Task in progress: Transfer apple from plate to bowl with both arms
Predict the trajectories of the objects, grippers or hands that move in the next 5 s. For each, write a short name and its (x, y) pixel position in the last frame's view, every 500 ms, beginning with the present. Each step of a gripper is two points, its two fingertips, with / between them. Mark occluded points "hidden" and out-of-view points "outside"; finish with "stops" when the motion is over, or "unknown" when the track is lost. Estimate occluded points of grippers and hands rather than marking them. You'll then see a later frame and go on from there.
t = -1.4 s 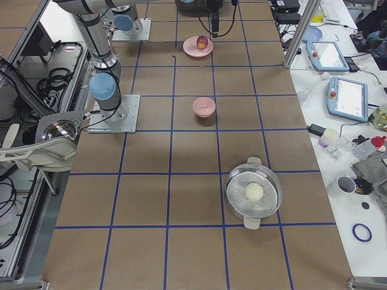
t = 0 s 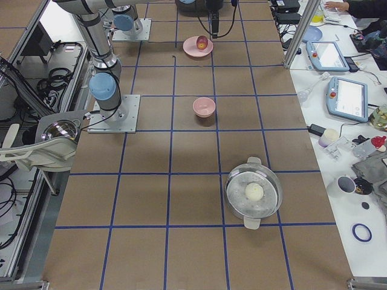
small pink bowl: (204, 108) (204, 108) (204, 108) (204, 108) (204, 108) (204, 108) (204, 105) (204, 96) (204, 86) (204, 78) (203, 77)
right gripper: (215, 38)/(215, 35) (215, 38)/(215, 35) (215, 40)/(215, 36) (216, 41)/(216, 38) (213, 63)/(213, 60) (209, 94)/(209, 90) (206, 115)/(206, 111) (205, 104)/(205, 101) (204, 94)/(204, 91) (204, 85)/(204, 83) (207, 83)/(207, 80)
left gripper: outside outside outside outside outside outside (204, 45)/(202, 39) (205, 42)/(204, 37) (207, 40)/(206, 34) stops

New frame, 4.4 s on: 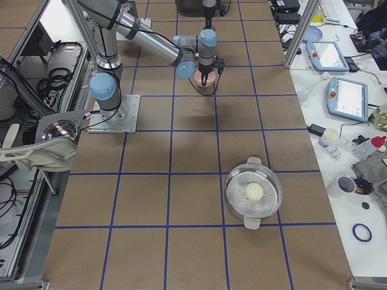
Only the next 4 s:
red apple: hidden hidden hidden (207, 52) (205, 62) (203, 71) (202, 76) stops
right gripper: (204, 86)/(204, 83) (206, 84)/(206, 81) (208, 80)/(208, 76) (213, 51)/(213, 47) (218, 46)/(218, 43) (222, 42)/(222, 39) stops
left gripper: (208, 38)/(207, 33) (209, 40)/(206, 34) (209, 42)/(206, 37) (210, 55)/(204, 50) (209, 63)/(203, 58) (209, 71)/(201, 65) outside outside outside

